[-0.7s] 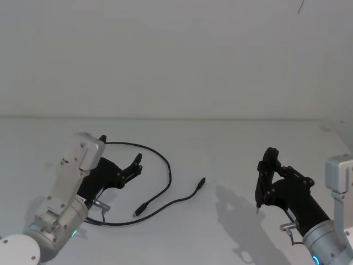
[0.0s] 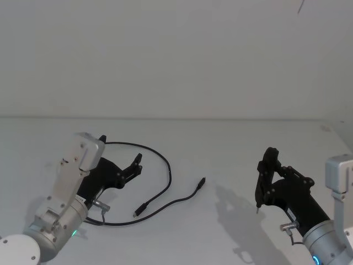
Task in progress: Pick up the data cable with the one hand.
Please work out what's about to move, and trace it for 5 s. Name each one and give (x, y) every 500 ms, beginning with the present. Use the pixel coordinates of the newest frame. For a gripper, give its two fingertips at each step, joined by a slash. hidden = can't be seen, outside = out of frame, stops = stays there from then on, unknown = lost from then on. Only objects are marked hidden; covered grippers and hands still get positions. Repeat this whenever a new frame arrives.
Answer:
robot's left gripper: (106, 135)/(141, 154) (111, 139)/(145, 159) (123, 166)/(152, 188) (131, 202)/(155, 228) (138, 215)/(158, 242) (141, 205)/(162, 232) (146, 195)/(167, 221) (157, 192)/(177, 218) (165, 189)/(184, 214) (173, 205)/(183, 219) (175, 217)/(178, 221)

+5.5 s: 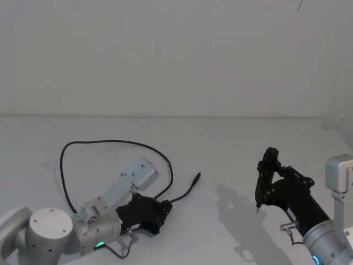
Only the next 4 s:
black data cable: (125, 184) (127, 185) (127, 189) (127, 192) stops
robot's left gripper: (169, 204)/(171, 206) (173, 200)/(175, 203) (171, 213)/(173, 216) (166, 220)/(168, 223) (165, 223)/(166, 226) stops
robot's right gripper: (262, 161)/(273, 159) (262, 161)/(273, 159) (262, 161)/(273, 159) (258, 157)/(269, 154) (236, 150)/(246, 148) (222, 149)/(232, 147) (215, 148)/(225, 146) (213, 150)/(223, 148) (213, 150)/(222, 148)

